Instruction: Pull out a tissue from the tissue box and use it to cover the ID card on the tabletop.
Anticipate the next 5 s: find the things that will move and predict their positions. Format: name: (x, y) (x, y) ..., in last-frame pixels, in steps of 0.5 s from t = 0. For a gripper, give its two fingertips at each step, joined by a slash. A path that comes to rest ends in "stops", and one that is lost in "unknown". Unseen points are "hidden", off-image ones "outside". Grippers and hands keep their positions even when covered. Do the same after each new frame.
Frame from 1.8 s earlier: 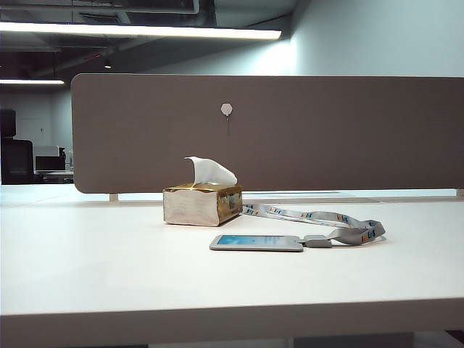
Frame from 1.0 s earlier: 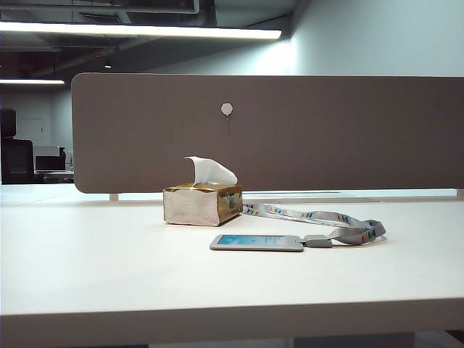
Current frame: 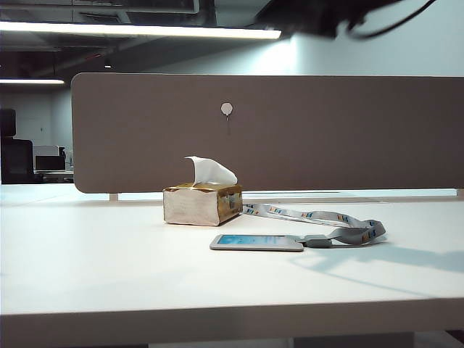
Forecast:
white tissue: (212, 172) (212, 172) (212, 172) (212, 172) (212, 172) (212, 173) (192, 164) (182, 143) (171, 104) (173, 119) (164, 153)
gold and white tissue box: (202, 204) (202, 204) (202, 204) (202, 204) (202, 204) (202, 204) (199, 203) (188, 205) (183, 207) stops
robot's right gripper: (258, 24)/(267, 29) (208, 105)/(232, 109) (174, 138)/(205, 139) (177, 157)/(208, 156) (185, 166)/(214, 164) (195, 171)/(204, 171) (181, 149)/(182, 149) (178, 105)/(179, 105) (177, 29)/(177, 29) (181, 36)/(182, 36) (168, 100)/(168, 100)

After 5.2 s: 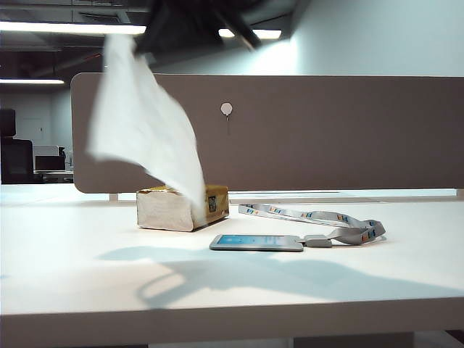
white tissue: (146, 125) (123, 128) (246, 217) (251, 224) (250, 236) (255, 236) (238, 246) stops
robot's right gripper: (137, 41)/(138, 41) (153, 59)/(154, 60) (270, 158)/(270, 158) (272, 166)/(273, 166) (286, 186)/(287, 186) (291, 182)/(300, 181) (292, 179)/(320, 176) (289, 137)/(324, 134) outside outside outside

